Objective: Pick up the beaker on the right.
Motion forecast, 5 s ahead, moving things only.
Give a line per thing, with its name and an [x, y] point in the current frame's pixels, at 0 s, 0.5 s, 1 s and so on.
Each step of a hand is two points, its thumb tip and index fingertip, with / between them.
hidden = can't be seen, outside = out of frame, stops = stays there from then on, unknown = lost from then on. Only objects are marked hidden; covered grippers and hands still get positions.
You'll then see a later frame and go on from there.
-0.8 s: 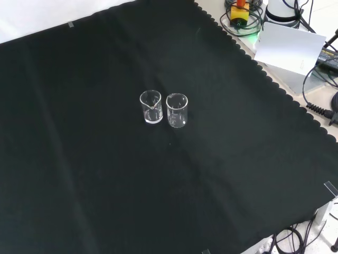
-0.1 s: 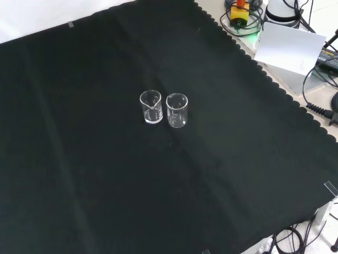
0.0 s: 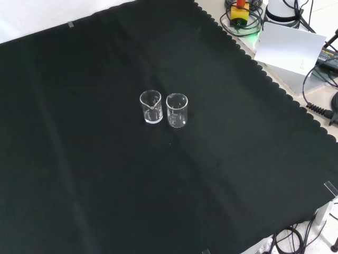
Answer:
five-fingered robot hand: outside outside outside [169, 19]/[131, 13] [158, 42]/[121, 38] [153, 54]/[117, 53] [149, 66]/[115, 66] [153, 74]/[119, 76] [156, 83]/[123, 87] [159, 90]/[128, 94] [159, 95]/[128, 99]

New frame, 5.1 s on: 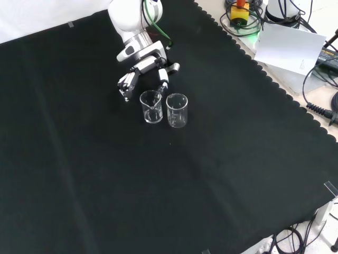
clear glass beaker: [152, 107] [151, 107] [151, 107] [151, 107] [150, 108] [148, 108] [147, 107] [147, 107] [145, 103] [142, 93] [138, 82]
five-fingered robot hand: [160, 96]/[127, 101] [162, 99]/[128, 102] [163, 102]/[129, 104] [165, 105]/[130, 107] [164, 107]/[130, 109] [163, 107]/[129, 109] [162, 107]/[129, 109] [161, 108]/[131, 112] [160, 105]/[131, 109] [156, 96]/[128, 98] [153, 87]/[126, 87]

